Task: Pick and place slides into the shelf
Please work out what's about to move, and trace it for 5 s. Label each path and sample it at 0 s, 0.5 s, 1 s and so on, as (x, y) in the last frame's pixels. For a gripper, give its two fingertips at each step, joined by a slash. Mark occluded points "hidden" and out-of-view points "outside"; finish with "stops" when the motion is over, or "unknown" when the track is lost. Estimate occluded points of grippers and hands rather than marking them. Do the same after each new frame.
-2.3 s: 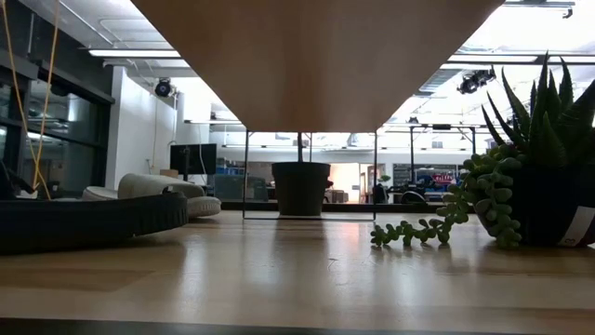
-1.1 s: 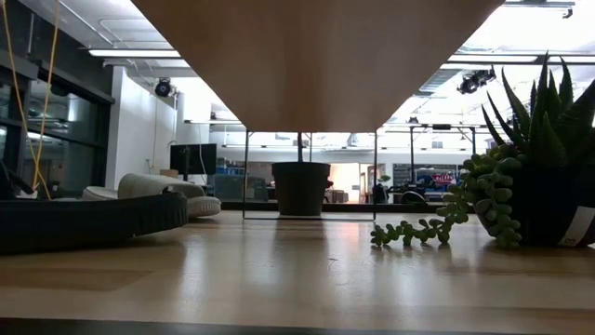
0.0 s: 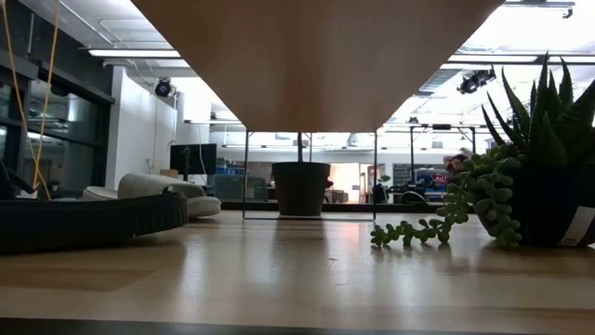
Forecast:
black slide sandal: (70, 220) (70, 220) (70, 220) (70, 220) (71, 220) (73, 219) (77, 219) (78, 221) (67, 208) (49, 159) (45, 84)

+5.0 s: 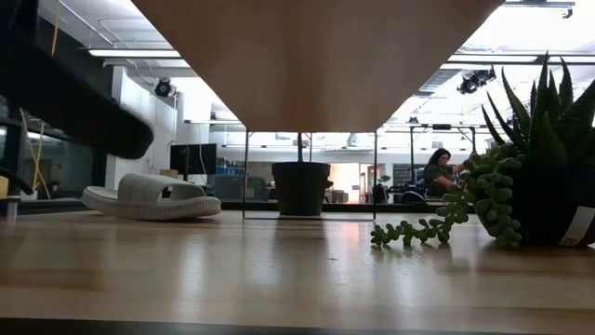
black slide sandal: (45, 84) (60, 63) (93, 23) (123, 2) hidden hidden hidden hidden hidden hidden hidden

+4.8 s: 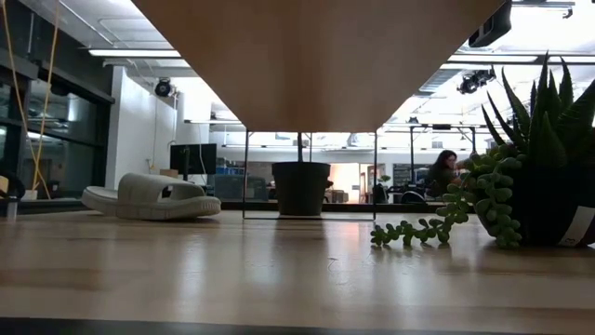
black slide sandal: hidden hidden hidden hidden hidden (502, 3) (506, 5) (522, 4) hidden hidden (537, 2)
right gripper: (442, 26)/(456, 6) (435, 26)/(449, 6) (433, 24)/(446, 8) (437, 20)/(446, 11) (463, 13)/(469, 9) (493, 13)/(499, 9) (501, 18)/(507, 15) (531, 14)/(537, 10) (544, 3)/(550, 0) (545, 6)/(550, 3) (546, 9)/(551, 5)

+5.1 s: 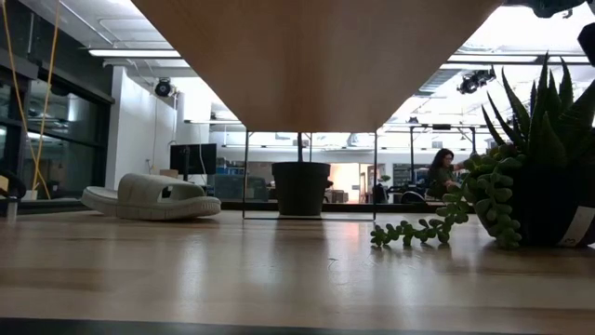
black slide sandal: (537, 2) (535, 4) (530, 6) (522, 9) (507, 11) (490, 14) (473, 16) stops
right gripper: (546, 9)/(551, 6) (552, 13)/(558, 9) (556, 15)/(562, 11) (575, 16)/(582, 13) outside outside outside outside outside outside outside

